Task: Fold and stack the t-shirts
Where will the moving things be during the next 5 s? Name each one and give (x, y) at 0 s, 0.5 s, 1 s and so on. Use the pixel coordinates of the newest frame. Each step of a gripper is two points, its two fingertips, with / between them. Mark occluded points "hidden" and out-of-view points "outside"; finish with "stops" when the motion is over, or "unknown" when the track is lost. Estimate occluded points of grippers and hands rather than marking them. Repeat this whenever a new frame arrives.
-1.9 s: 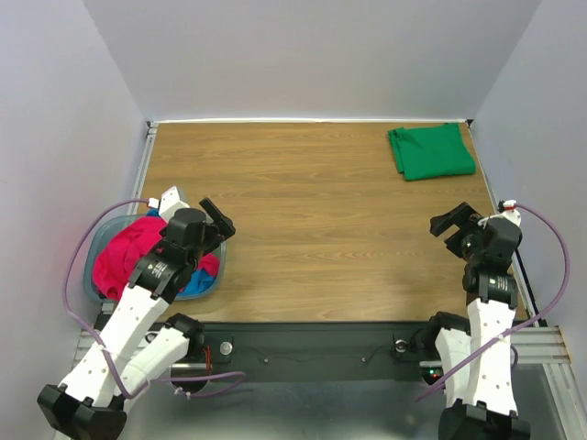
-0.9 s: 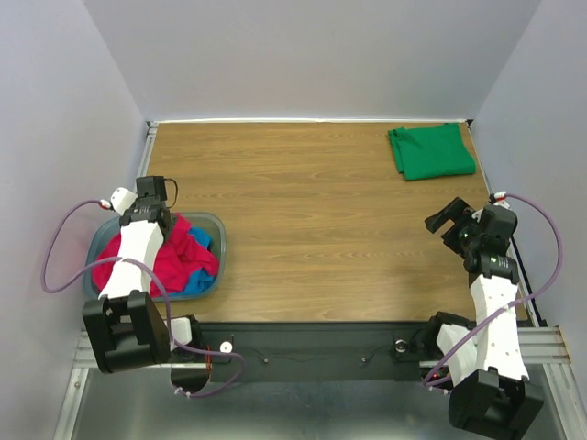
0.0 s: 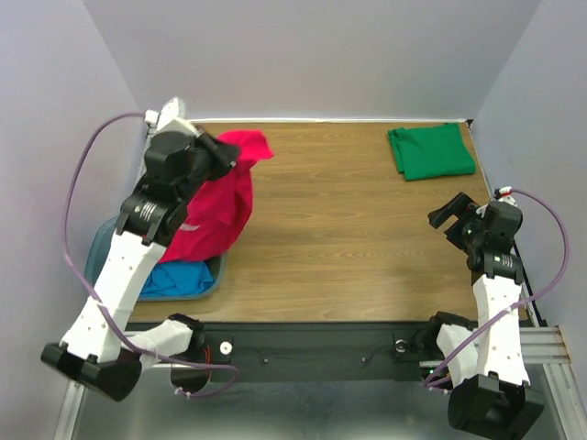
red t-shirt: (209, 202) (369, 181) (323, 220) (319, 220) (321, 220) (317, 217) (314, 187) (313, 176) (313, 174) (313, 174) (309, 171)
robot's left gripper: (239, 146)/(239, 146) (344, 136)/(344, 136) (252, 195)/(277, 184) (262, 241)/(289, 231) (272, 273)/(294, 265) (280, 266)/(280, 266) (262, 198)/(262, 198) (248, 179)/(274, 168) (249, 250)/(275, 239) (263, 240)/(279, 232) (259, 232)/(259, 232)
robot's right gripper: (429, 213)/(452, 231) (432, 214)/(456, 234) (432, 217)/(456, 237) (365, 248)/(393, 255) (346, 286)/(376, 287) (359, 261)/(389, 271) (389, 235)/(417, 250) (375, 230)/(402, 244) (365, 232)/(377, 239) (369, 233)/(376, 236) (383, 220)/(383, 220)

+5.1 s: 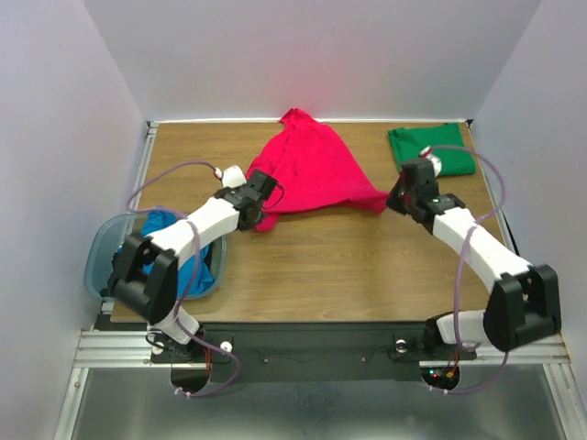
red t-shirt: (308, 170) (321, 160) (325, 214) (351, 235) (326, 253) (326, 253) (327, 253) (328, 251) (336, 229) (338, 222) (338, 222)
robot's left gripper: (249, 221)/(249, 221) (162, 125)/(162, 125) (127, 127)/(127, 127) (176, 126)/(176, 126) (226, 164)/(251, 149) (227, 147)/(254, 132) (256, 186)/(282, 175) (259, 193)/(285, 184) (266, 169)/(290, 160) (261, 156)/(285, 147) (251, 167)/(279, 157)
robot's right gripper: (389, 200)/(390, 200) (470, 100)/(470, 100) outside (544, 99)/(544, 99) (389, 146)/(400, 150) (380, 139)/(410, 148) (357, 180)/(383, 187) (355, 169)/(380, 175) (360, 148)/(385, 154) (357, 144)/(382, 148) (372, 144)/(400, 151)

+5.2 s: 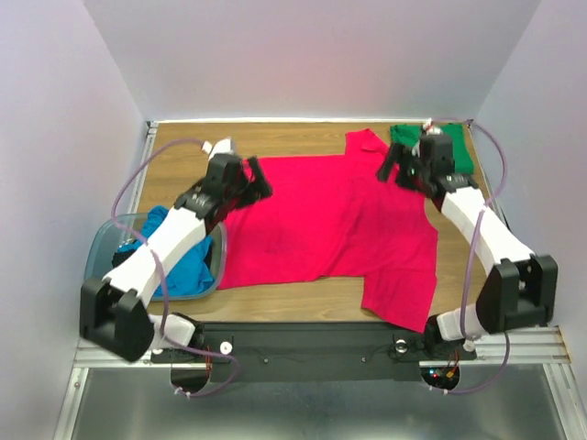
robot's left gripper: (243, 198)/(271, 186) (253, 252)/(280, 241) (254, 255)/(281, 243) (255, 257)/(283, 246) (248, 283)/(275, 267) (242, 290)/(263, 272) (249, 284)/(250, 283) (251, 283)/(251, 283) (253, 280)/(253, 280) stops
robot's right gripper: (376, 175)/(404, 183) (382, 221)/(407, 235) (387, 224)/(413, 238) (404, 215)/(429, 230) (402, 204)/(426, 220) (400, 207)/(425, 222) (403, 206)/(428, 222) (409, 233)/(435, 252) (405, 273)/(427, 299) (402, 295)/(413, 308) (417, 272)/(417, 272)

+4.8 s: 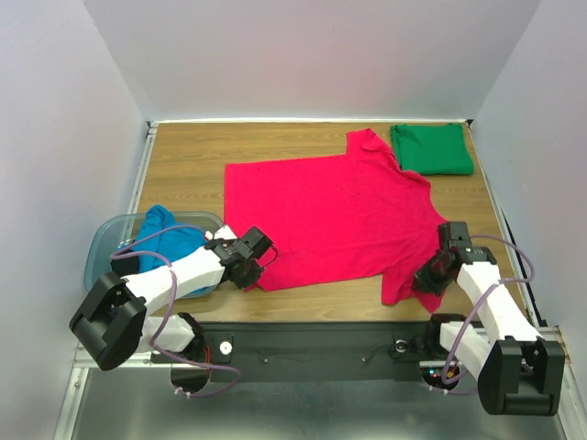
red t-shirt: (343, 221) (337, 214) (336, 206) (337, 198) stops
robot's left gripper: (254, 279)/(254, 279) (255, 267)/(255, 267) (252, 241)/(252, 241) (250, 226)/(250, 226) (247, 221)/(247, 221) (241, 219)/(256, 207) (242, 211)/(265, 192) (251, 224)/(275, 208) (235, 221)/(257, 204) (231, 201)/(252, 182) (231, 199)/(253, 181)
robot's right gripper: (413, 288)/(413, 288) (421, 245)/(421, 245) (415, 208)/(415, 208) (413, 179)/(413, 179) (414, 173)/(414, 173) (413, 172)/(413, 172) (394, 164)/(416, 181) (366, 181)/(390, 195) (370, 187)/(394, 200) (359, 167)/(382, 179) (354, 142)/(376, 155)

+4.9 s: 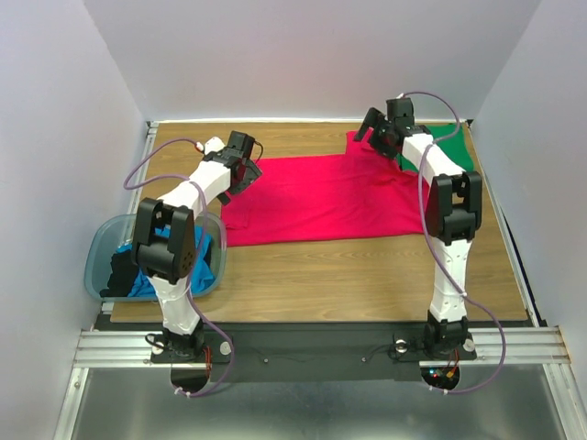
red t-shirt: (337, 195) (337, 195) (337, 195) (335, 198) (335, 198) (335, 198) (336, 199) (337, 200) (341, 212) (346, 234) (348, 247)
robot's left gripper: (230, 198)/(252, 180) (250, 211)/(274, 195) (247, 219)/(270, 204) (219, 197)/(240, 179) (248, 216)/(273, 202) (245, 221)/(269, 208) (232, 189)/(255, 171) (262, 214)/(287, 200) (266, 232)/(290, 218) (276, 266)/(301, 251) (249, 278)/(276, 260)
robot's right gripper: (354, 139)/(376, 152) (370, 181)/(395, 194) (380, 218)/(405, 232) (384, 220)/(409, 235) (384, 221)/(409, 235) (384, 221)/(409, 235) (385, 223)/(410, 237) (387, 202)/(413, 216) (395, 235)/(419, 252) (405, 256)/(426, 279) (407, 222)/(431, 243)

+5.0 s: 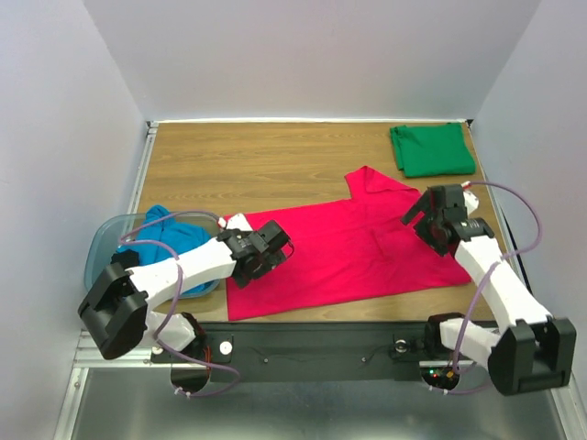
robot's left gripper: (249, 278)/(276, 260) (241, 229)/(267, 211) (244, 222)/(271, 207) (246, 210)/(273, 197) (234, 210)/(257, 197) (238, 208)/(253, 200) (244, 205)/(244, 205) (244, 205)/(244, 205) (244, 205)/(244, 205) (244, 207)/(244, 207) (245, 216)/(245, 216)
robot's right gripper: (406, 222)/(431, 243) (380, 187)/(408, 196) (367, 198)/(394, 204) (386, 192)/(411, 203) (387, 180)/(413, 190) (389, 177)/(415, 188) (383, 182)/(410, 188) (381, 178)/(398, 180) (388, 183)/(392, 183) (398, 182)/(398, 182) (428, 191)/(428, 191)

